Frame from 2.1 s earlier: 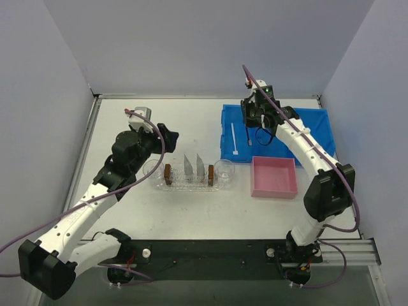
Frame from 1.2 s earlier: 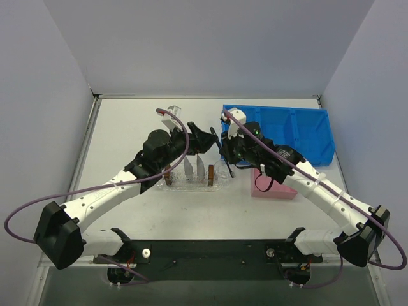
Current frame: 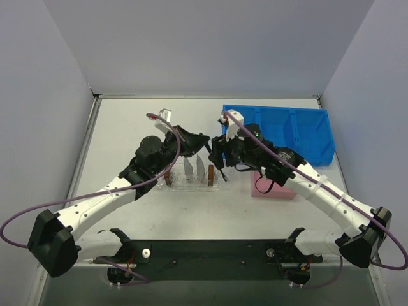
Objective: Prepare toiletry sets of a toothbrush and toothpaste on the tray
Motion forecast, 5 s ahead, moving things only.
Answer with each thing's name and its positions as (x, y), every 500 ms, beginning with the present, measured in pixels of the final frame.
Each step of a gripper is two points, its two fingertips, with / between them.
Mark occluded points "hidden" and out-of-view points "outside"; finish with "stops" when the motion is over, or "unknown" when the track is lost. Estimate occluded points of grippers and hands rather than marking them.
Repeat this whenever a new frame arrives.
black toothbrush: (214, 157) (198, 151) (186, 147) (185, 144) (185, 144) (198, 150) (212, 167) (214, 186) (212, 192) (210, 191) (209, 186)
robot's left gripper: (207, 137)/(208, 136) (180, 135)/(180, 134) (169, 131)/(170, 131) (168, 129)/(168, 129) (168, 130)/(168, 129) (167, 140)/(176, 137) (173, 148)/(186, 160) (205, 184)/(208, 204) (206, 190)/(209, 202) (206, 194)/(207, 197) (204, 191)/(205, 194)
robot's right gripper: (210, 157)/(223, 149) (213, 155)/(223, 152) (208, 154)/(214, 152) (206, 154)/(209, 153) (207, 154)/(208, 154) (216, 159)/(218, 159) (229, 170)/(232, 170) (229, 188)/(231, 187) (224, 190)/(226, 189) (221, 185)/(230, 182) (220, 177)/(230, 174)

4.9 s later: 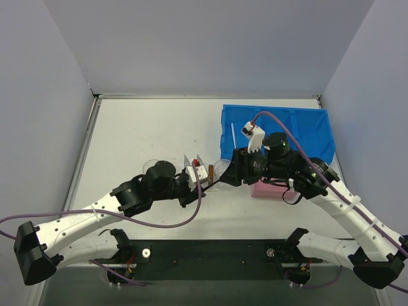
black toothbrush: (208, 186) (209, 184) (209, 183) (213, 180) (209, 172) (187, 160) (178, 156) (176, 157) (175, 161) stops
robot's left gripper: (204, 191)/(205, 194) (204, 190)/(205, 193) (203, 190)/(204, 192) (196, 177)/(204, 192) (154, 145)/(171, 154) (128, 148)/(149, 150) (123, 149)/(144, 150) stops
robot's right gripper: (220, 178)/(231, 175) (219, 173)/(226, 172) (218, 170)/(220, 170) (219, 168)/(222, 167) (216, 157)/(219, 156) (185, 149)/(188, 147) (174, 148)/(176, 146) (172, 149)/(174, 147) (171, 153)/(173, 152) stops

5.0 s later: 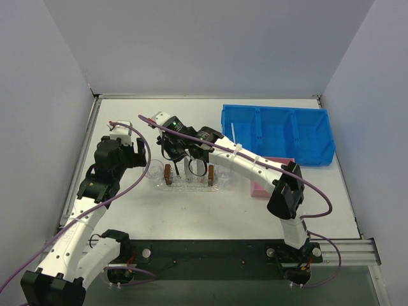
white toothbrush: (234, 139) (234, 139) (234, 139) (234, 139) (234, 139) (234, 139) (234, 139) (234, 139) (237, 139) (236, 139) (237, 129)
robot's right gripper: (170, 156)/(172, 154) (168, 157)/(173, 153) (166, 159)/(175, 151) (166, 159)/(177, 149) (194, 143)/(205, 136) (233, 128)/(240, 126) (233, 139)/(238, 138) (233, 139)/(238, 138) (236, 139)/(238, 139) (234, 137)/(236, 137) (235, 121)/(238, 121)

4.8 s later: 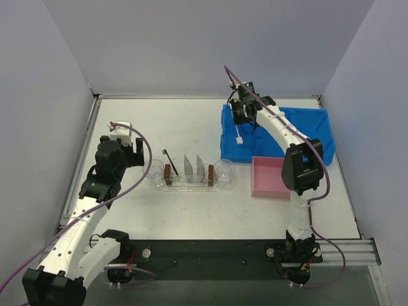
white toothbrush: (237, 128) (239, 133) (235, 173) (229, 208) (224, 220) (224, 221) (223, 214) (219, 199) (215, 190) (215, 190) (217, 199)
robot's left gripper: (120, 147)/(141, 149) (141, 142)/(160, 151) (189, 170)/(197, 193) (205, 192)/(207, 215) (207, 195)/(208, 218) (208, 206)/(208, 213) (208, 212)/(208, 216) (200, 196)/(201, 199) (202, 196)/(203, 200) (202, 196)/(203, 200) (206, 205)/(207, 209)
robot's right gripper: (234, 123)/(237, 123) (238, 125)/(241, 125) (230, 170)/(232, 169) (226, 209)/(228, 208) (219, 219)/(220, 219) (217, 222)/(218, 222) (214, 217)/(219, 214) (235, 184)/(250, 179) (236, 182)/(250, 177) (231, 181)/(240, 179) (231, 188)/(242, 181)

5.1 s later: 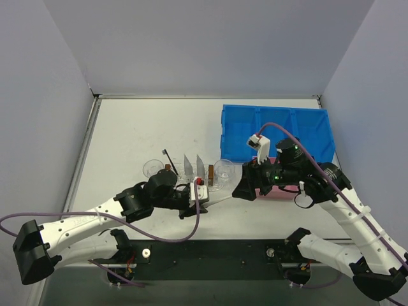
white toothbrush: (218, 201) (220, 207) (220, 206) (221, 205) (221, 205) (225, 201) (218, 186) (204, 172) (194, 169) stops
robot's left gripper: (208, 207)/(208, 211) (210, 215)/(209, 218) (210, 215)/(210, 218) (210, 215)/(210, 219) (210, 216)/(210, 219) (209, 201)/(209, 221) (178, 160)/(191, 178) (151, 146)/(170, 158) stops
robot's right gripper: (233, 194)/(243, 186) (236, 203)/(242, 194) (238, 203)/(241, 198) (237, 202)/(241, 196) (236, 200)/(238, 196) (237, 196)/(239, 193) (234, 182)/(238, 180) (210, 169)/(213, 167) (199, 165)/(203, 164) (197, 165)/(201, 164) (196, 166)/(199, 164)

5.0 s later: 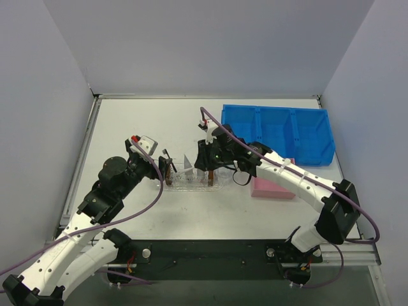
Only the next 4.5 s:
black toothbrush: (171, 163) (178, 160) stops
white toothbrush: (192, 168) (191, 168) (190, 169) (189, 169) (188, 169) (188, 172) (188, 175) stops
robot's left gripper: (151, 147)/(171, 158) (151, 147)/(171, 158) (152, 147)/(171, 159) (152, 147)/(172, 159) (152, 147)/(172, 159) (152, 147)/(172, 159) (152, 147)/(172, 159) (152, 147)/(172, 159) (147, 146)/(169, 156) (129, 146)/(151, 146)
robot's right gripper: (196, 166)/(199, 164) (194, 167)/(197, 165) (192, 167)/(196, 166) (190, 168)/(193, 167) (189, 167)/(193, 166) (187, 168)/(194, 165) (184, 171)/(195, 165) (184, 170)/(195, 164) (189, 161)/(202, 155) (231, 150)/(245, 148)

